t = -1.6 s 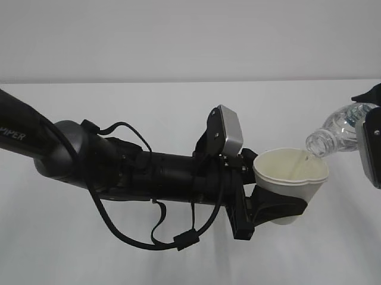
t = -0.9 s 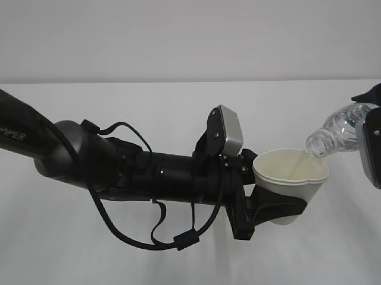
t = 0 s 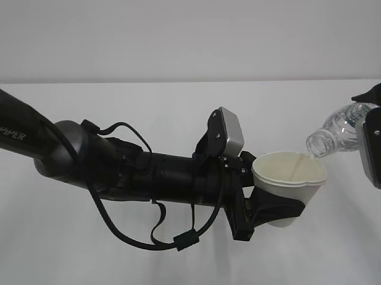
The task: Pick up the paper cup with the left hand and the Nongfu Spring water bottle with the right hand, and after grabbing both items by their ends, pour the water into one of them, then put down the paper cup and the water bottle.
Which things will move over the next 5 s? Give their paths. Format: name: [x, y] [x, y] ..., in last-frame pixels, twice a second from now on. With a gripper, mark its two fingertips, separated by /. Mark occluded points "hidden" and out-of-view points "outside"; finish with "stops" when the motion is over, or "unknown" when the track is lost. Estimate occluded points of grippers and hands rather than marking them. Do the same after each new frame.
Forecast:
robot's left gripper: [291, 184]/[302, 207] [292, 186]/[303, 209] [292, 189]/[303, 212] stops

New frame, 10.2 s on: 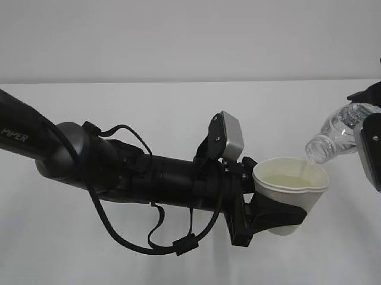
white paper cup: [289, 195] [289, 195] [289, 195] [289, 195] [289, 195] [289, 196] [290, 193] [289, 190] [289, 189] [288, 188] [283, 182]
clear plastic water bottle: [354, 127] [354, 128] [354, 128] [355, 128] [355, 128] [354, 127] [354, 126] [352, 123] [351, 120] [350, 117] [349, 114]
robot's left gripper: [293, 191]/[304, 215] [293, 191]/[304, 214] [293, 191]/[304, 214] [293, 191]/[304, 214] [293, 192]/[304, 215] [293, 193]/[304, 216] [295, 190]/[305, 213] [292, 185]/[304, 207] stops
robot's right gripper: [362, 126]/[353, 99] [362, 126]/[353, 99] [362, 126]/[353, 99] [362, 125]/[353, 99] [362, 125]/[353, 99] [362, 125]/[353, 99] [360, 126]/[352, 99] [359, 127]/[353, 99] [356, 127]/[355, 99] [353, 128]/[355, 99] [351, 129]/[355, 100]

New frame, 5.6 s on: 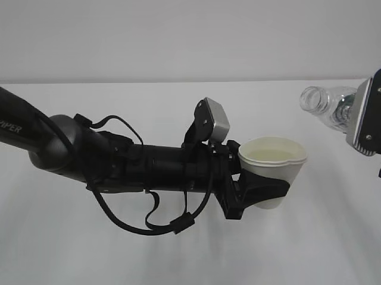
white paper cup: [271, 172] [272, 172] [272, 172] [266, 167] [249, 155] [198, 134] [156, 134] [134, 146] [116, 142] [105, 137] [102, 136]
clear plastic water bottle: [349, 111] [349, 107] [349, 103] [349, 102] [349, 102] [349, 102] [349, 102] [349, 101] [350, 100] [351, 98] [353, 95]
robot's left gripper: [275, 168]/[287, 187] [276, 168]/[287, 187] [276, 168]/[287, 187] [275, 168]/[287, 187] [252, 151]/[263, 167] [201, 129]/[212, 139] [158, 129]/[169, 137] [135, 140]/[148, 149] [116, 139]/[131, 146] [104, 135]/[120, 140] [101, 134]/[118, 138]
robot's right gripper: [350, 128]/[356, 100] [347, 128]/[358, 101] [345, 127]/[360, 102] [345, 127]/[360, 102] [345, 127]/[360, 102] [344, 127]/[359, 102] [344, 127]/[359, 102] [344, 127]/[360, 102] [344, 127]/[360, 103] [343, 124]/[361, 102] [346, 121]/[365, 99]

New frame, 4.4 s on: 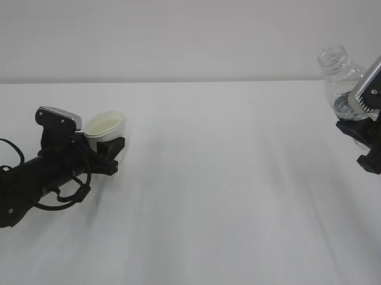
clear plastic water bottle: [350, 99] [353, 95] [355, 93] [355, 94] [355, 93] [355, 93] [347, 98] [338, 103] [332, 106] [332, 103] [332, 100]
robot's left gripper: [106, 136]/[122, 141] [100, 134]/[117, 138] [103, 137]/[119, 142] [102, 137]/[120, 142] [98, 136]/[124, 144] [94, 142]/[122, 150] [94, 138]/[120, 146] [98, 139]/[123, 148] [93, 138]/[122, 147] [88, 133]/[118, 143] [78, 153]/[109, 162]
robot's right gripper: [343, 125]/[360, 102] [345, 122]/[363, 100] [347, 120]/[367, 99] [348, 120]/[368, 99] [348, 120]/[368, 99] [348, 120]/[368, 99] [343, 123]/[362, 102] [322, 137]/[340, 117] [319, 127]/[338, 111] [319, 127]/[338, 110] [318, 124]/[337, 108]

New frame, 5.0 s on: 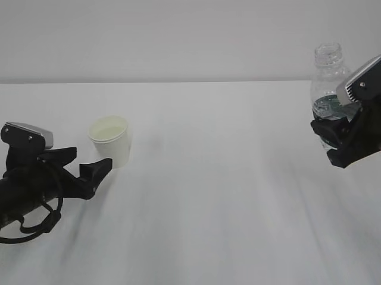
clear plastic water bottle: [332, 100] [330, 90] [328, 94] [325, 100] [321, 116] [316, 131] stops
robot's left gripper: [78, 153]/[109, 162] [72, 124]/[104, 134] [75, 120]/[105, 131] [79, 122]/[107, 133] stops
robot's right gripper: [318, 124]/[337, 108] [313, 111]/[335, 98] [309, 102]/[332, 95] [301, 116]/[322, 111] [298, 134]/[318, 130] [295, 146]/[315, 143] [294, 143]/[314, 139] [294, 143]/[314, 139] [294, 143]/[313, 139] [292, 143]/[315, 139] [291, 148]/[318, 143]

